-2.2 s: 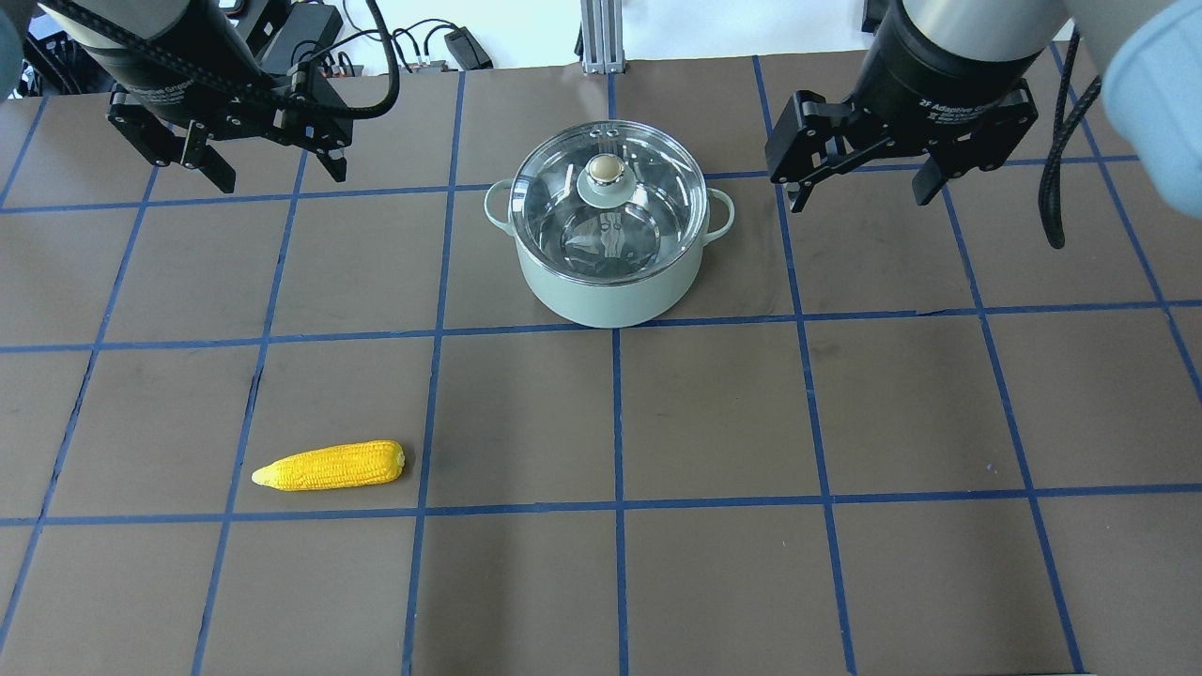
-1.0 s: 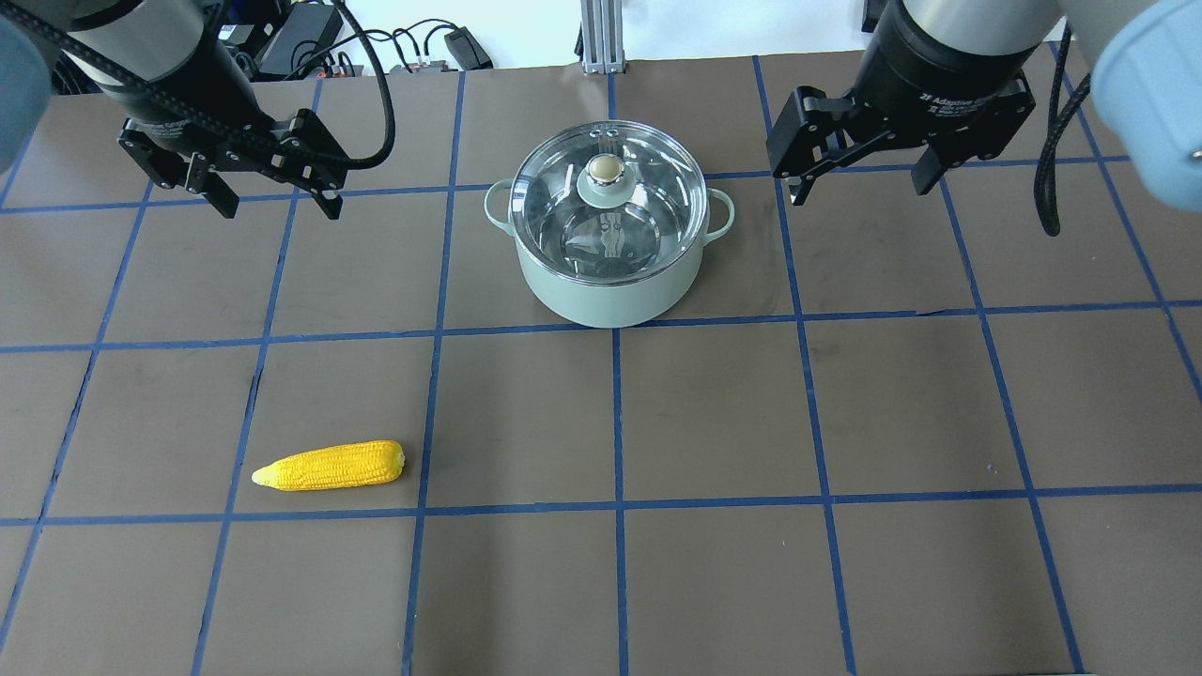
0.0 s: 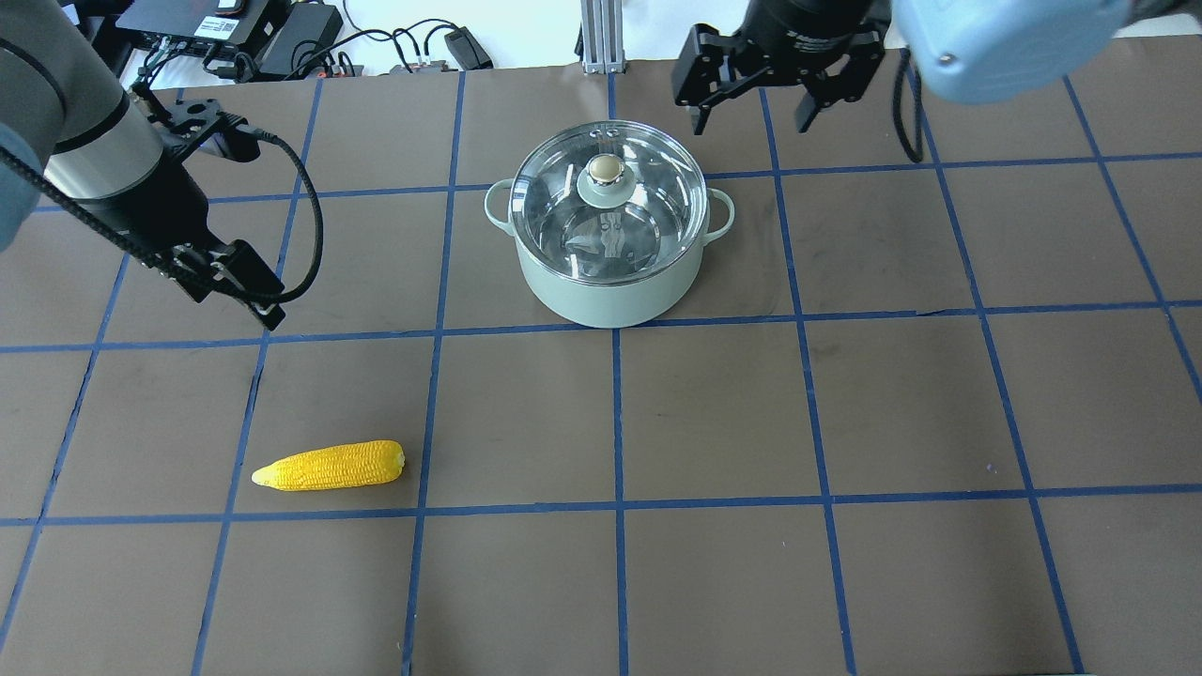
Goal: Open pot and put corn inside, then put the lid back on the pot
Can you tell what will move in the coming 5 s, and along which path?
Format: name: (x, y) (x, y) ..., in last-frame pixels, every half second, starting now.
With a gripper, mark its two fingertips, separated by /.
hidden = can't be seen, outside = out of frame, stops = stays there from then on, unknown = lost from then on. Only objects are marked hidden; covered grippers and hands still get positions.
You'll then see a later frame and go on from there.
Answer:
glass pot lid: (608, 201) (608, 201) (609, 200) (610, 197) (621, 197) (733, 214) (835, 233) (864, 250) stops
yellow corn cob: (332, 466) (332, 466) (332, 466) (332, 466) (332, 466) (332, 466) (332, 466) (332, 466) (332, 467) (316, 435) (285, 363)
robot's left gripper: (208, 297)/(276, 322) (223, 332)/(257, 378) (247, 350)/(270, 404) (274, 374)/(276, 436) (295, 401)/(294, 463) (312, 425)/(311, 486) (325, 438)/(322, 499) (330, 446)/(329, 506) (330, 452)/(330, 497) (323, 448)/(325, 469) (280, 353)/(288, 372)
robot's right gripper: (702, 129)/(797, 128) (570, 156)/(646, 162) (567, 172)/(635, 176) (580, 171)/(627, 174) (594, 160)/(633, 162) (692, 143)/(739, 143) (810, 190)/(863, 186) (837, 207)/(893, 203) stops

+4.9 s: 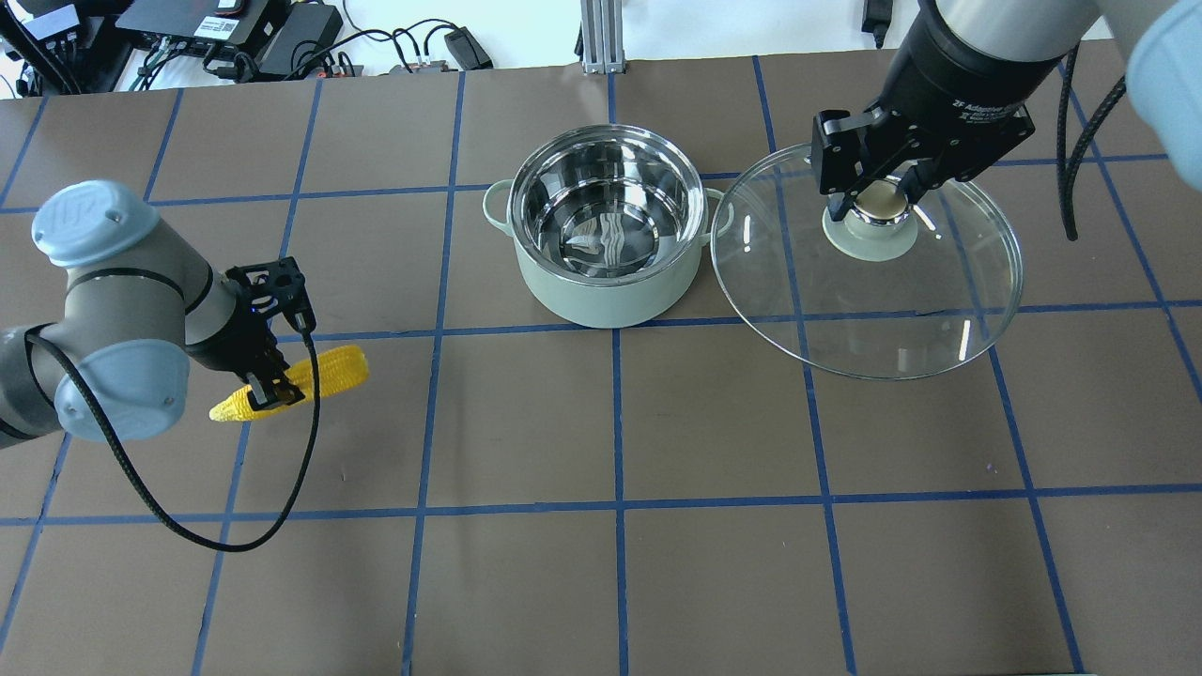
yellow corn cob: (293, 383) (261, 303) (279, 260) (346, 199) (450, 178) (524, 174) (574, 182) (595, 193) (603, 193) (602, 208) (601, 220)
robot's left gripper: (292, 382)/(298, 401) (257, 299)/(269, 316) (270, 257)/(289, 270) (340, 197)/(363, 203) (445, 182)/(469, 183) (525, 160)/(549, 159) (564, 183)/(587, 182) (586, 189)/(608, 188) (588, 174)/(623, 171) (567, 182)/(636, 173) (548, 162)/(621, 153)

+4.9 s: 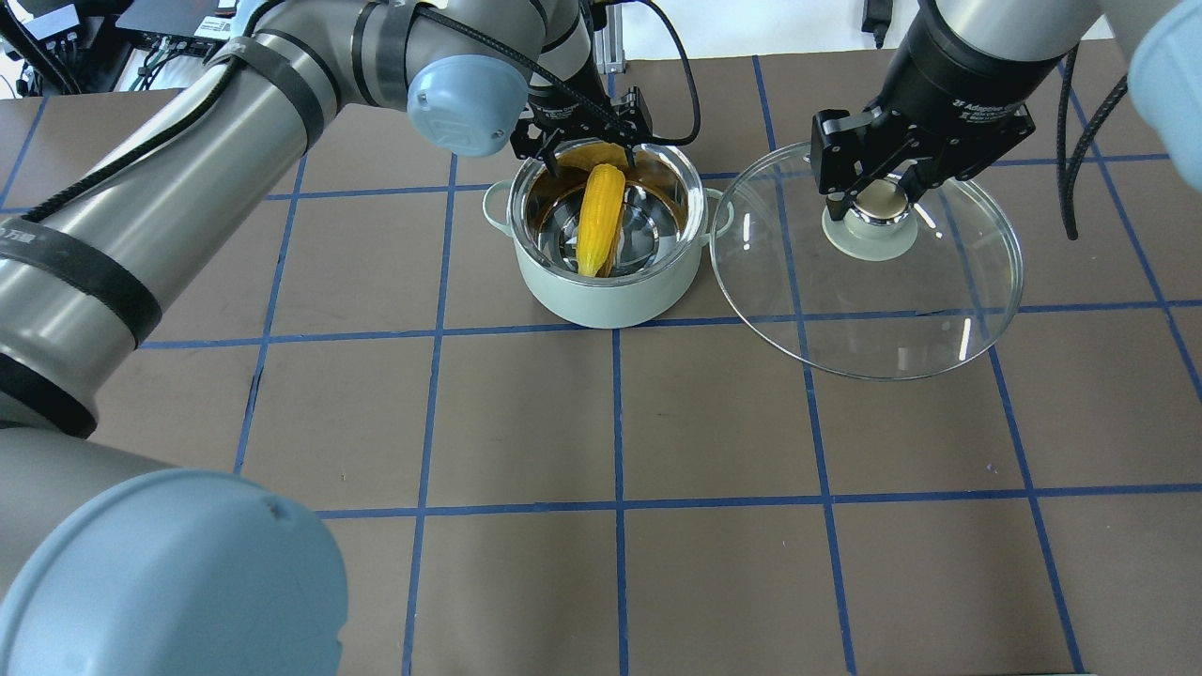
glass pot lid: (868, 257) (871, 253) (825, 226) (687, 202) (617, 195) (613, 195) stops
robot's left gripper: (558, 170)/(629, 161) (474, 130)/(554, 124) (330, 147)/(425, 139) (234, 177)/(342, 163) stops
robot's right gripper: (837, 212)/(894, 207) (841, 207)/(898, 202) (813, 186)/(867, 183) (645, 157)/(690, 160) (598, 162)/(639, 167) (595, 164)/(635, 168) (590, 164)/(630, 169) stops

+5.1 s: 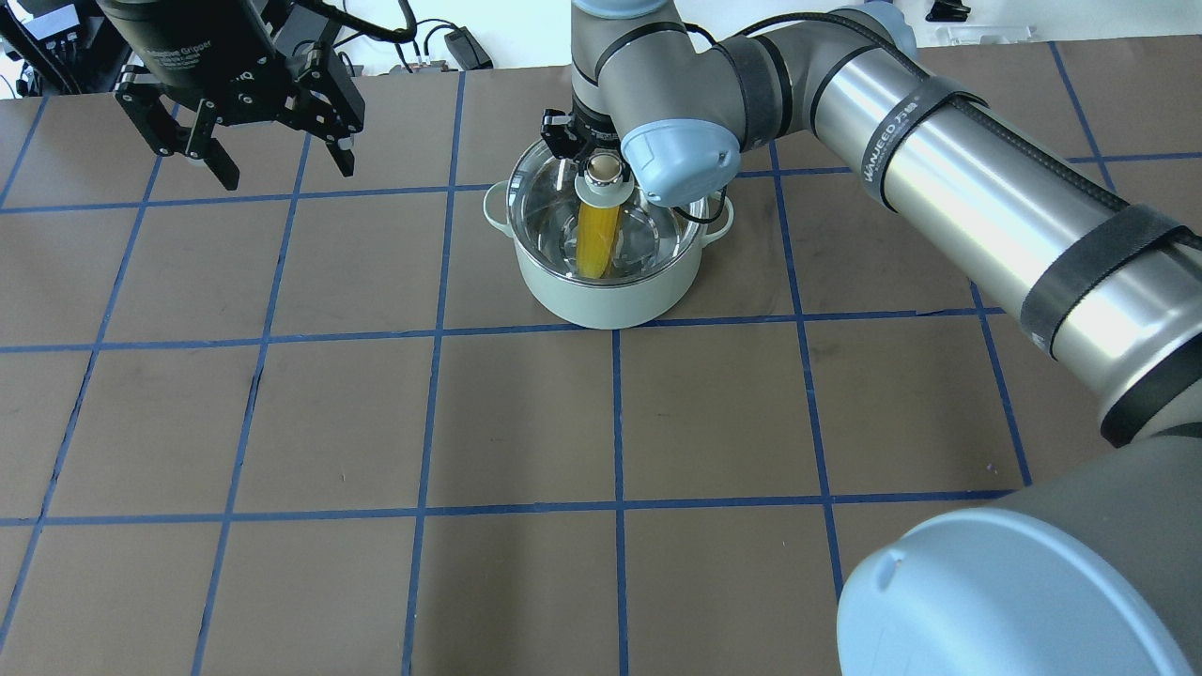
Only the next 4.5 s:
robot's right gripper: (589, 172)/(627, 177) (590, 175)/(628, 180) (588, 177)/(630, 182) (581, 174)/(644, 182) (615, 173)/(696, 183) (756, 163)/(860, 166) (814, 217)/(930, 209) stops

